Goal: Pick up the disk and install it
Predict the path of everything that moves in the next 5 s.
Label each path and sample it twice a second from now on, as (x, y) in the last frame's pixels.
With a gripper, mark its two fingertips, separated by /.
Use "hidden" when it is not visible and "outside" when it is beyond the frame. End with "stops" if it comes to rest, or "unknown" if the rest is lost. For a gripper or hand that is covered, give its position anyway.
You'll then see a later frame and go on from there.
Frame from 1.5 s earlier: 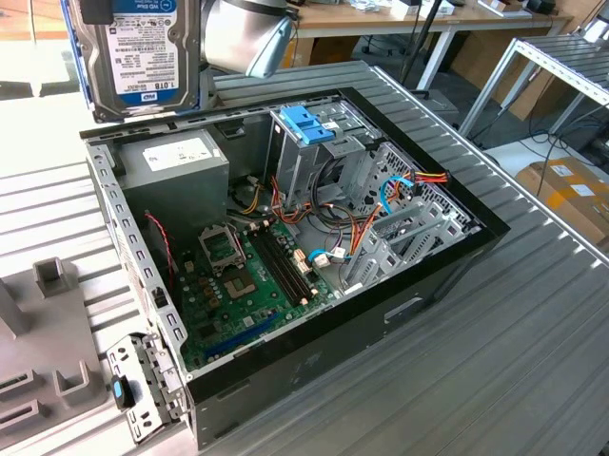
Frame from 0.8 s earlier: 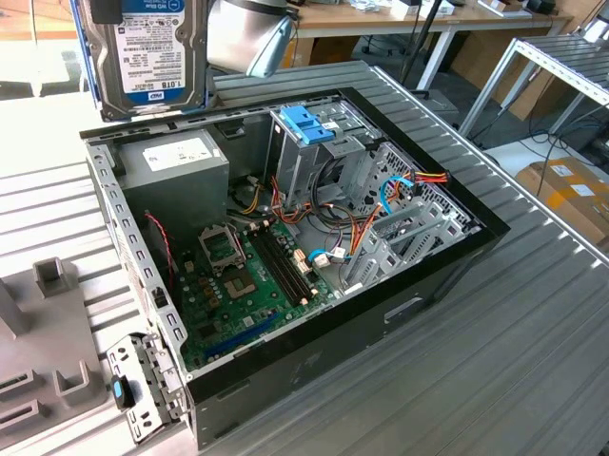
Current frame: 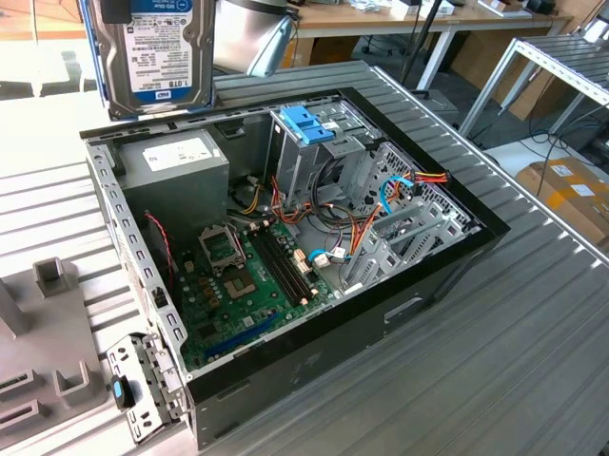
hard disk in blue caddy: (153, 50) (160, 50) (167, 49) (173, 49) (179, 49) (185, 48) (190, 48) (197, 48) (203, 47) (209, 46) (214, 46)
gripper: (107, 8)/(115, 24) (112, 7)/(121, 23) (122, 7)/(130, 23) (128, 7)/(136, 23) (135, 6)/(144, 22) (142, 6)/(151, 22) (147, 6)/(157, 21) (154, 6)/(164, 21) (161, 5)/(171, 21) (167, 5)/(177, 20) (172, 5)/(182, 20)

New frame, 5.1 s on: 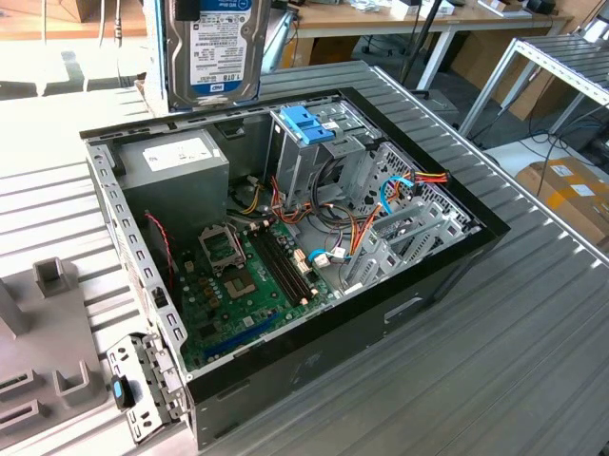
hard disk in blue caddy: (215, 46) (220, 46) (226, 45) (231, 45) (236, 44) (240, 44) (247, 44) (252, 43) (256, 43) (261, 43) (265, 42)
gripper: (174, 5)/(184, 20) (179, 5)/(190, 20) (185, 5)/(196, 19) (191, 4)/(201, 19) (197, 4)/(208, 19) (204, 4)/(215, 18) (211, 4)/(222, 18) (218, 3)/(229, 17) (223, 3)/(234, 17) (227, 3)/(239, 17) (232, 3)/(243, 17)

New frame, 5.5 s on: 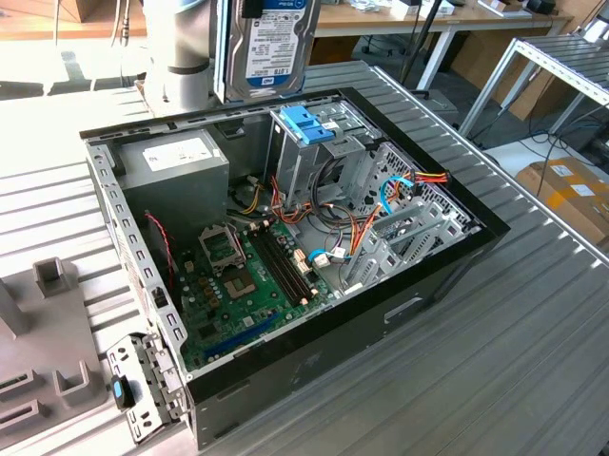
hard disk in blue caddy: (269, 42) (273, 41) (278, 41) (282, 41) (286, 41) (290, 40) (294, 40) (298, 40) (302, 40) (305, 39) (309, 39)
gripper: (237, 3)/(248, 16) (242, 3)/(254, 16) (247, 2)/(258, 16) (251, 2)/(263, 16) (255, 2)/(267, 15) (259, 2)/(271, 15) (264, 2)/(276, 15) (269, 2)/(281, 15) (274, 2)/(286, 14) (278, 1)/(290, 14) (282, 1)/(294, 14)

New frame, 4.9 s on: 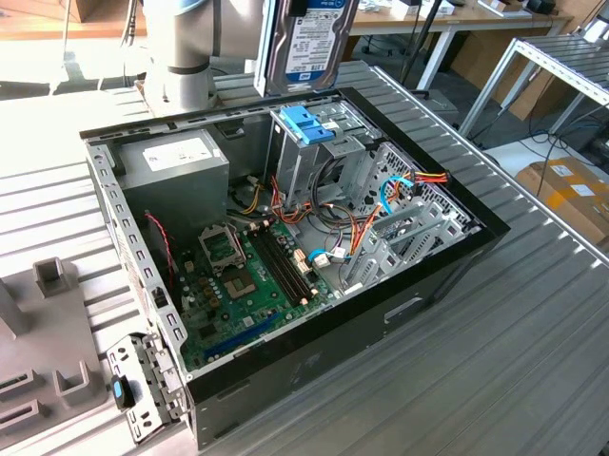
hard disk in blue caddy: (308, 39) (312, 39) (316, 38) (320, 38) (324, 37) (335, 37) (344, 36) (347, 36) (351, 35) (355, 35) (359, 35)
gripper: (281, 1)/(294, 14) (285, 1)/(298, 14) (290, 1)/(303, 14) (295, 1)/(308, 13) (299, 1)/(312, 13) (304, 1)/(317, 13) (321, 0)/(334, 12) (324, 0)/(337, 12) outside/(343, 12) outside/(346, 12) outside/(351, 11)

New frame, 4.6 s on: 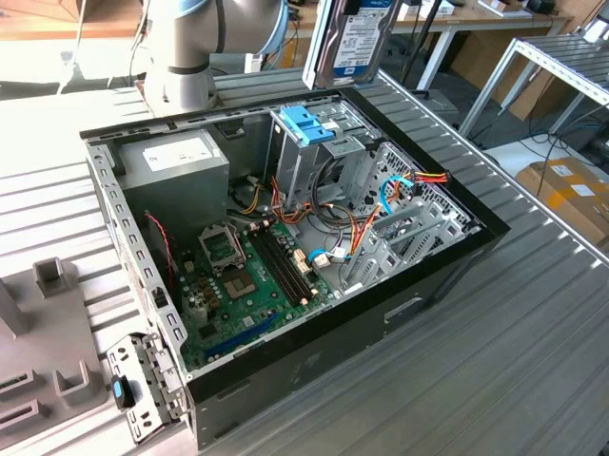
hard disk in blue caddy: (356, 35) (359, 35) (363, 34) (367, 34) (370, 34) (374, 34) (378, 33) (382, 33) (385, 33) (389, 32) (392, 32)
gripper: outside/(347, 12) outside/(352, 11) outside/(356, 11) outside/(361, 11) outside/(365, 11) outside/(368, 10) outside/(374, 10) outside/(378, 10) outside/(383, 10) outside/(386, 10) outside/(389, 10)

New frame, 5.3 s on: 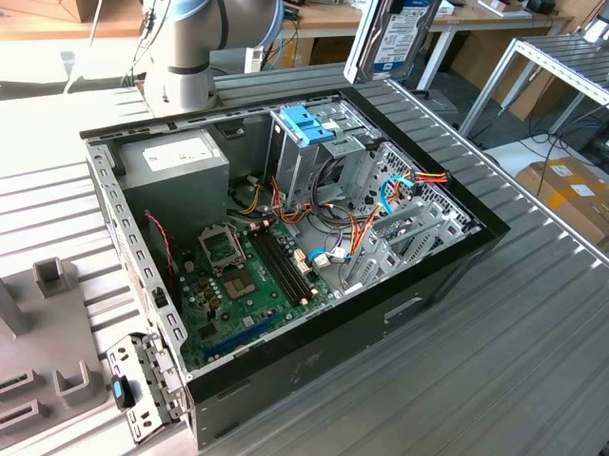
hard disk in blue caddy: (394, 32) (398, 32) (402, 31) (406, 31) (409, 31) (412, 31) (415, 31) (417, 31) (420, 31) (423, 30) (426, 29)
gripper: outside/(392, 9) outside/(397, 9) outside/(400, 9) outside/(404, 9) outside/(407, 9) outside/(411, 8) outside/(414, 8) outside/(417, 8) outside/(421, 8) outside/(424, 8) outside/(427, 8)

